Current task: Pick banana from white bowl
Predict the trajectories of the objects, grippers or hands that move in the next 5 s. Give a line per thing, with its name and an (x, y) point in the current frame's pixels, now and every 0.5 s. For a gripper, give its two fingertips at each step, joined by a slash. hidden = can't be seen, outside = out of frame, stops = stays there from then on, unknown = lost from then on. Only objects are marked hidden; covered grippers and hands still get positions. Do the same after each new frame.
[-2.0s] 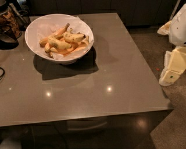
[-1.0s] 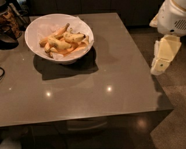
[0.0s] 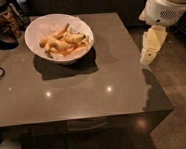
robot gripper: (144, 63)/(143, 61) (132, 53)/(130, 50) (115, 41)/(113, 39) (108, 39)/(107, 37) (93, 34)/(92, 32) (90, 32)/(89, 30) (82, 32)/(81, 30) (74, 32)/(74, 30) (70, 31)/(70, 29) (69, 32)/(69, 30) (71, 34)/(71, 31)

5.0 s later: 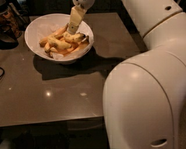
spotted yellow banana: (74, 37) (74, 37) (74, 37) (74, 37) (74, 37) (74, 37) (74, 38) (75, 36) (75, 33) (75, 30) (77, 27)
pale yellow banana: (59, 43) (59, 43) (59, 43) (59, 43) (59, 43) (59, 43) (58, 43) (56, 41) (55, 41) (53, 42) (52, 42)
robot gripper: (71, 34)/(71, 31) (72, 35)/(72, 31) (71, 36)/(72, 31) (70, 37)/(72, 31) (69, 41)/(72, 33) (69, 43)/(72, 35) (70, 44)/(73, 36) (73, 44)/(74, 35) (74, 41)/(76, 33) (75, 38)/(77, 31) (77, 36)/(78, 28)

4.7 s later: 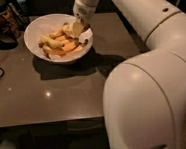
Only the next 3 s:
spotted yellow banana: (76, 29) (78, 26) (79, 25) (81, 25) (86, 27) (93, 30) (99, 33)
robot gripper: (75, 37)/(77, 30) (78, 35)/(79, 28) (80, 34)/(81, 27) (82, 35)/(83, 28) (86, 38)/(87, 30) (92, 42)/(92, 34) (97, 47)/(97, 38)

